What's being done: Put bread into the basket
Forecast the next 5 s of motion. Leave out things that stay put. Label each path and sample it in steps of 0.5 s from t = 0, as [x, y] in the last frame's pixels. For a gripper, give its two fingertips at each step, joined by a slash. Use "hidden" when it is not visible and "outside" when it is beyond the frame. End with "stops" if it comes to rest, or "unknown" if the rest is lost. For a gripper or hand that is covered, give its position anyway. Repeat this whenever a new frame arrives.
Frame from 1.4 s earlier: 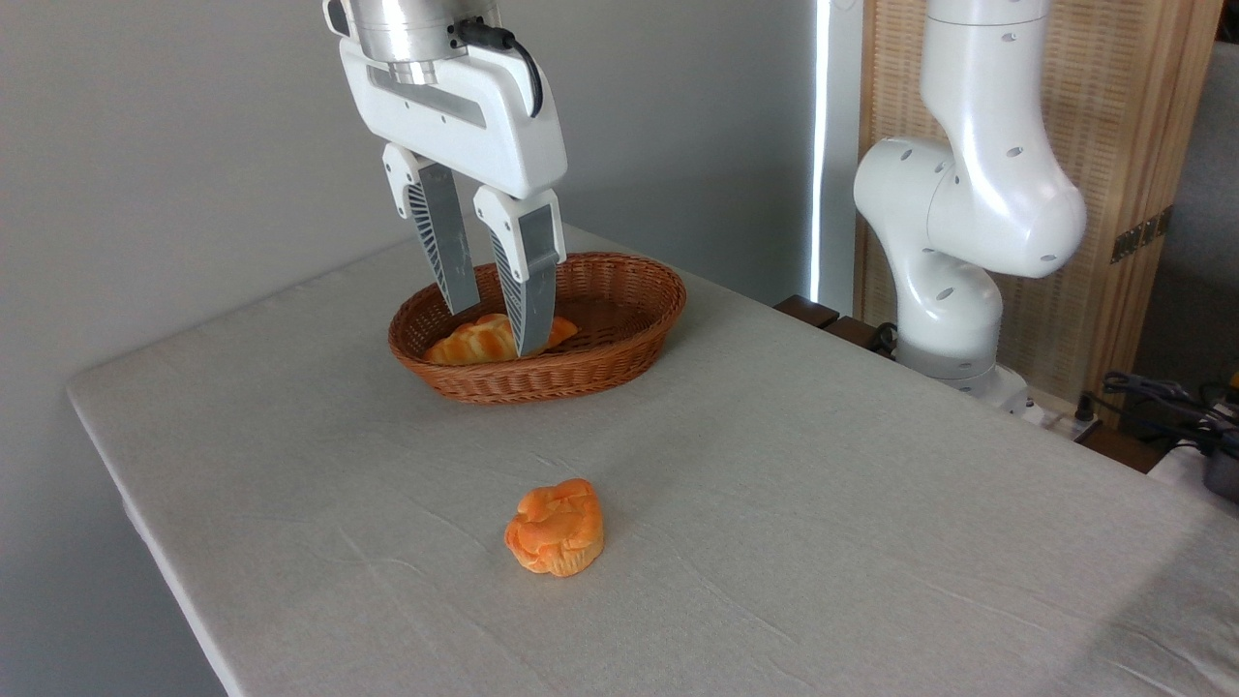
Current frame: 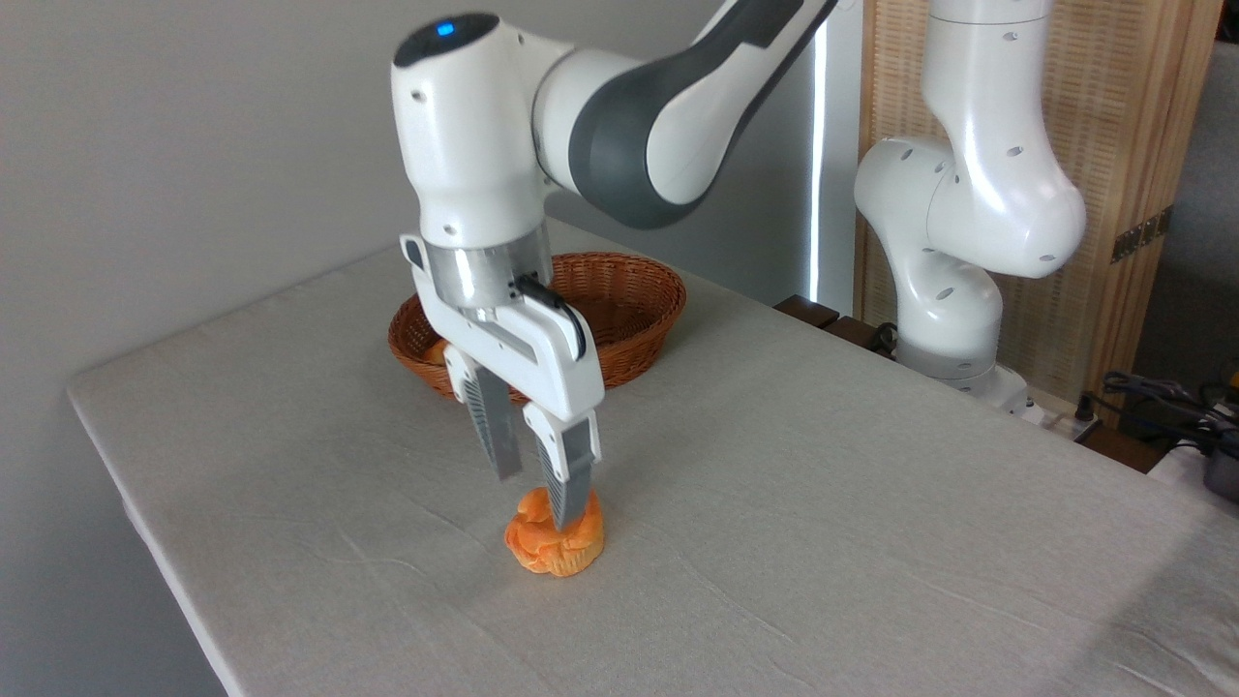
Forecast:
orange muffin-shaped bread: [556, 527] [556, 527] [557, 527] [561, 493] [568, 408] [576, 323] [592, 290] [610, 312] stops
robot gripper with gray fingers: [509, 476]/[569, 527] [524, 489]/[579, 535] [539, 502]/[589, 543] [552, 477]/[595, 513] [563, 396]/[595, 425] [574, 315]/[596, 337] [591, 283]/[610, 302] [577, 281]/[602, 306] [459, 267]/[519, 310] [449, 285]/[516, 327] [448, 299]/[518, 339]

